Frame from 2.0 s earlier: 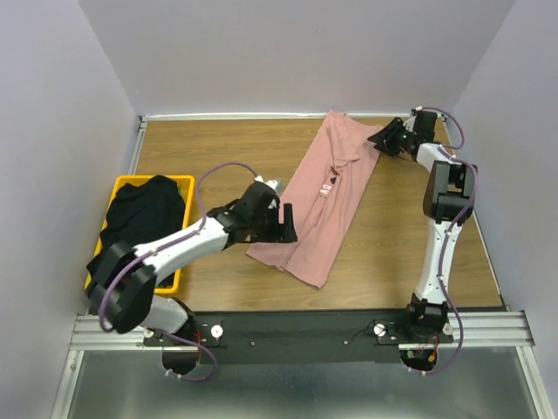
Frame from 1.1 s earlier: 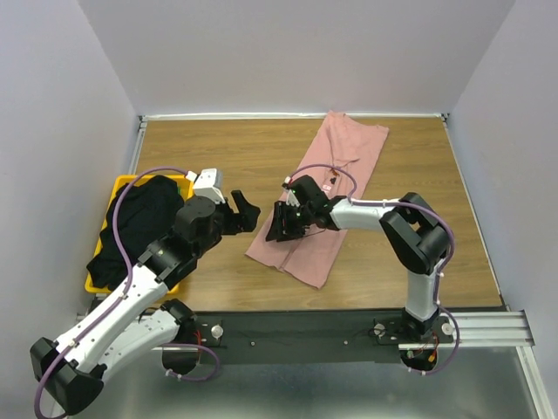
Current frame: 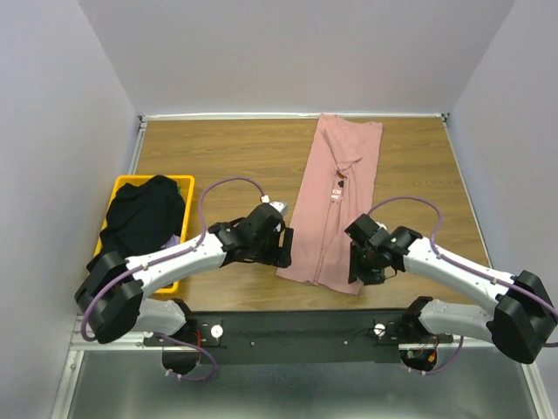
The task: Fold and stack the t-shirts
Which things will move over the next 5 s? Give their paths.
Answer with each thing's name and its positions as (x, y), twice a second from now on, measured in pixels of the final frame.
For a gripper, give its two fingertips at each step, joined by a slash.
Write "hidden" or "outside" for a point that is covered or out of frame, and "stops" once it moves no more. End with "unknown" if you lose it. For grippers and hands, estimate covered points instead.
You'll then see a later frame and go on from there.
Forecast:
pink t-shirt: (333, 208) (333, 208) (333, 208) (333, 208) (333, 208) (333, 209) (323, 219) (328, 193) stops
robot's left gripper: (268, 258)/(291, 263) (271, 261)/(294, 267) (270, 263)/(292, 270) (277, 264)/(292, 268) (277, 266)/(290, 271) (283, 275)/(283, 275) (280, 289)/(280, 289) (295, 200)/(295, 200) (293, 197)/(293, 197) (289, 195)/(292, 195) (282, 187)/(295, 188)
robot's right gripper: (349, 281)/(364, 283) (353, 289)/(367, 292) (353, 289)/(362, 291) (356, 289)/(357, 289) (357, 289)/(357, 289) (358, 290)/(358, 290) (358, 285)/(358, 285) (369, 207)/(369, 207) (367, 199)/(367, 199) (363, 198)/(365, 198) (361, 193)/(368, 193)

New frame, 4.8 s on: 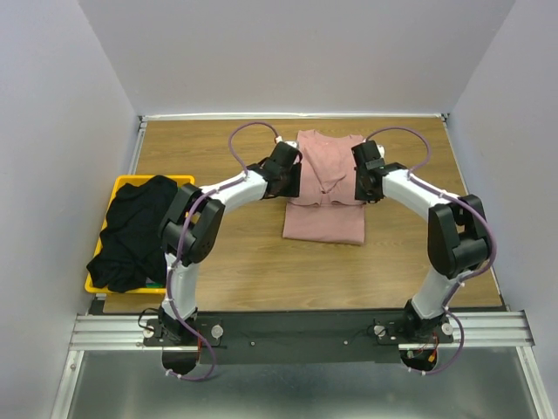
robot's left gripper: (283, 191)/(297, 192) (301, 206)/(307, 207) (306, 230)/(310, 231) (305, 231)/(309, 232) (305, 232)/(309, 233) (298, 218)/(303, 218) (292, 237)/(295, 237) (301, 186)/(304, 186) (297, 181)/(299, 180) (285, 182)/(292, 179) (245, 198)/(269, 195)
robot's right gripper: (361, 197)/(369, 198) (347, 200)/(350, 201) (337, 208)/(340, 209) (339, 171)/(342, 172) (321, 201)/(324, 202) (322, 213)/(323, 213) (346, 242)/(346, 243) (353, 191)/(354, 192) (353, 192)/(354, 194) (360, 184)/(361, 186) (351, 220)/(363, 224)

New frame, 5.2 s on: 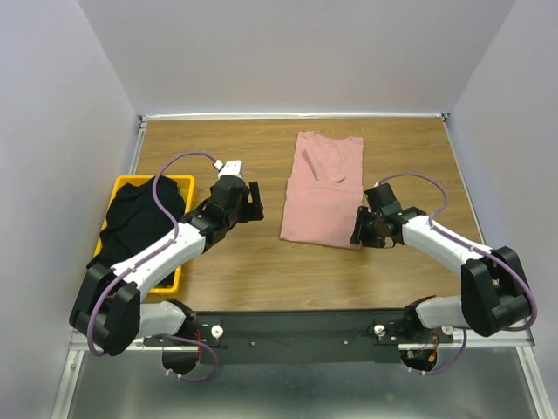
pink t-shirt: (324, 191) (324, 191) (324, 189) (324, 189) (324, 189) (324, 189) (324, 189) (324, 198) (316, 240) (316, 232) (318, 221)
robot's left gripper: (237, 209)/(262, 207) (246, 220)/(272, 220) (258, 224)/(283, 226) (273, 232)/(294, 235) (277, 236)/(292, 240) (276, 235)/(290, 238) (279, 235)/(291, 238) (287, 239)/(287, 239) (282, 294)/(282, 294) (283, 237)/(283, 237) (287, 205)/(287, 205)
robot's right gripper: (351, 241)/(364, 244) (353, 245)/(366, 247) (355, 244)/(356, 244) (353, 242)/(353, 242) (353, 241)/(353, 241) (353, 241)/(353, 241) (353, 241)/(353, 241) (354, 249)/(354, 249) (340, 312)/(340, 312) (355, 246)/(355, 246) (365, 205)/(365, 205)

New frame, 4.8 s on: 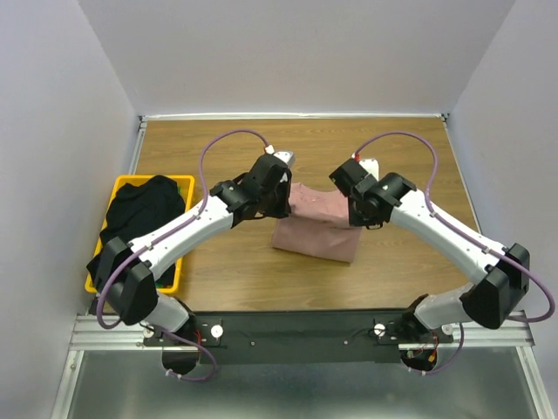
pink t-shirt: (318, 223) (318, 218) (318, 212) (317, 207) stops
robot's left gripper: (289, 211)/(289, 211) (284, 200)/(284, 200) (284, 190)/(284, 190) (267, 187)/(281, 187) (294, 190)/(298, 190) (287, 174)/(290, 174) (278, 163)/(282, 162) (291, 223)/(296, 222) (281, 222)/(285, 220) (265, 202)/(271, 201) (257, 198)/(272, 197)
robot's right gripper: (361, 221)/(361, 221) (359, 196)/(359, 196) (355, 188)/(355, 188) (354, 183)/(361, 183) (335, 182)/(340, 183) (341, 178)/(343, 181) (349, 165)/(352, 170) (340, 218)/(343, 225) (340, 216)/(342, 222) (314, 220)/(317, 227) (328, 182)/(337, 186)

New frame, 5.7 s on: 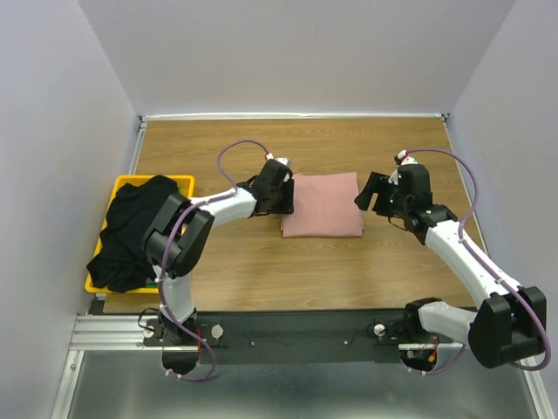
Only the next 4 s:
pink t-shirt: (321, 205) (321, 205) (294, 190) (248, 164) (210, 153) (186, 151) (166, 150) stops
robot's left gripper: (279, 208)/(293, 209) (281, 207)/(292, 208) (269, 187)/(269, 187) (216, 149)/(216, 149) (176, 144)/(176, 144) (139, 145)/(139, 145) (128, 140)/(146, 142) (169, 83)/(197, 81) (128, 158)/(164, 149)
robot's right gripper: (357, 200)/(380, 205) (359, 206)/(383, 211) (362, 205)/(386, 210) (364, 208)/(389, 213) (368, 204)/(394, 208) (373, 186)/(400, 192) (375, 188)/(402, 194) (386, 181)/(415, 187) (413, 182)/(449, 191)

